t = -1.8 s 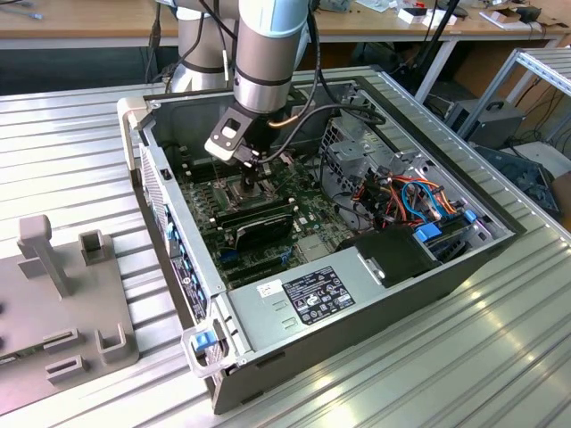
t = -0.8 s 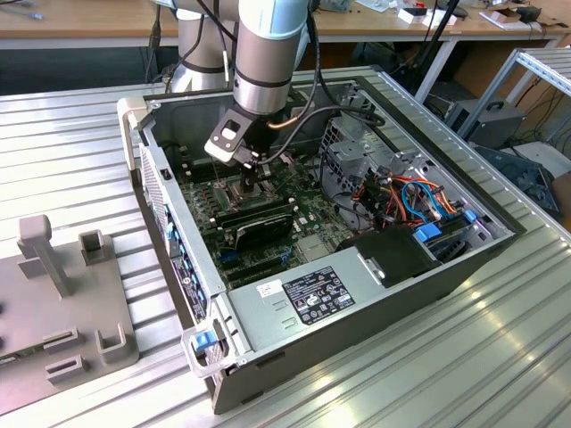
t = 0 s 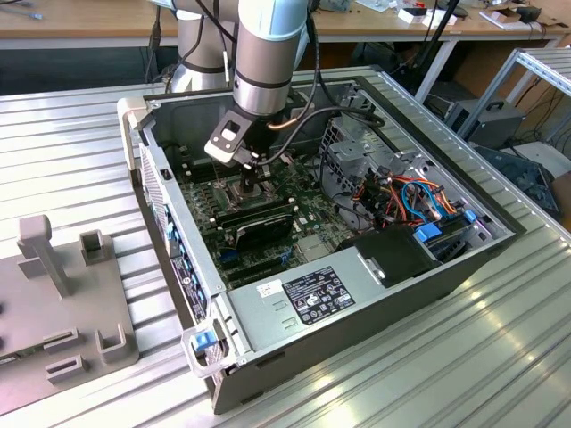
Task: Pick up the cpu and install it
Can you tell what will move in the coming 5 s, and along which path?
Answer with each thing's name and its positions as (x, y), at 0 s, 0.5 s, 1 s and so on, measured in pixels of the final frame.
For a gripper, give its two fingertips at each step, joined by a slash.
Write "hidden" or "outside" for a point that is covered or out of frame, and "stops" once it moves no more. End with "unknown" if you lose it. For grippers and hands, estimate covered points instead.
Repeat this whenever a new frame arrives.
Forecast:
gripper: (248, 188)/(247, 188) (248, 189)/(247, 188) (248, 189)/(247, 188) (248, 189)/(247, 188) (247, 189)/(247, 189) (247, 189)/(247, 189) (247, 189)/(247, 189) (248, 188)/(247, 188) (248, 186)/(248, 185) (249, 181)/(249, 181) (250, 173)/(250, 173)

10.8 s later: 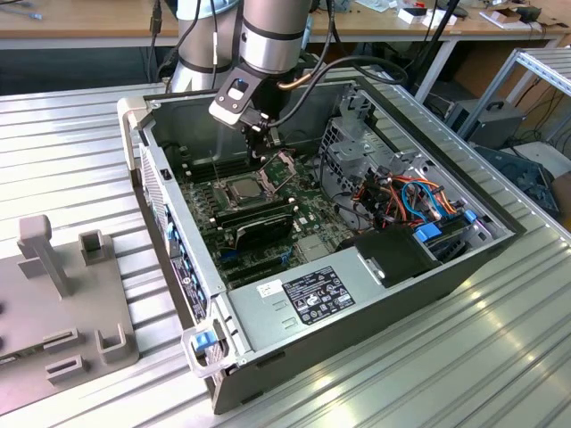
gripper: (254, 163)/(254, 162) (255, 162)/(255, 162) (259, 162)/(258, 161) (264, 161)/(264, 160) (268, 160)/(268, 159) (273, 159)/(273, 158) (273, 159)/(273, 158) (274, 158)/(274, 158) (280, 157)/(280, 157) (284, 156)/(284, 156) (289, 155)/(289, 155)

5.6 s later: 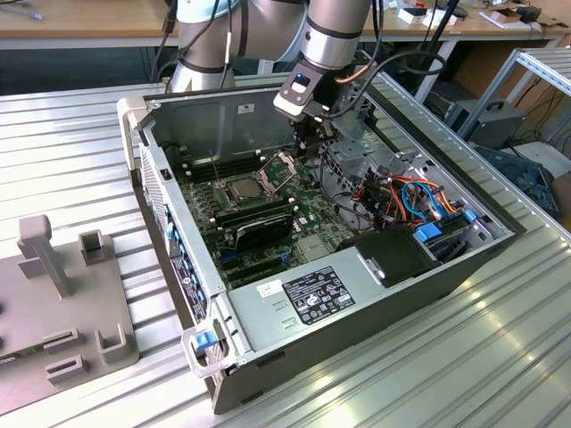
gripper: (300, 153)/(299, 153) (302, 155)/(302, 155) (301, 159)/(301, 158) (301, 160)/(301, 160) (300, 160)/(300, 160) (300, 160)/(300, 160) (300, 160)/(300, 160) (299, 160)/(299, 160) (298, 161)/(298, 160) (295, 161)/(295, 161) (289, 163)/(289, 163)

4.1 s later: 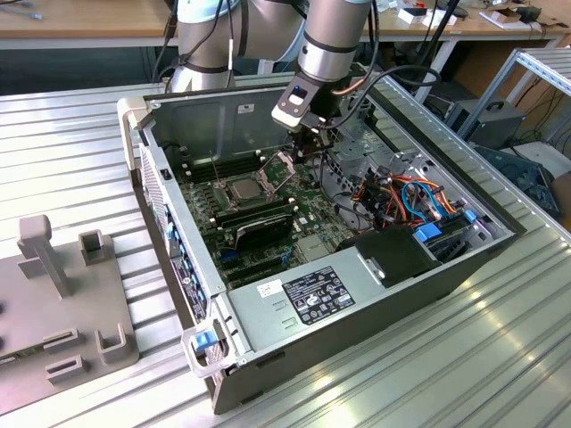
metal CPU socket load plate: (277, 172) (273, 172) (269, 172) (266, 171) (251, 182) (245, 188) stops
gripper: (298, 161)/(298, 160) (294, 162)/(294, 161) (288, 163)/(288, 163) (279, 165)/(278, 165) (272, 166)/(272, 166) (271, 166)/(270, 166) stops

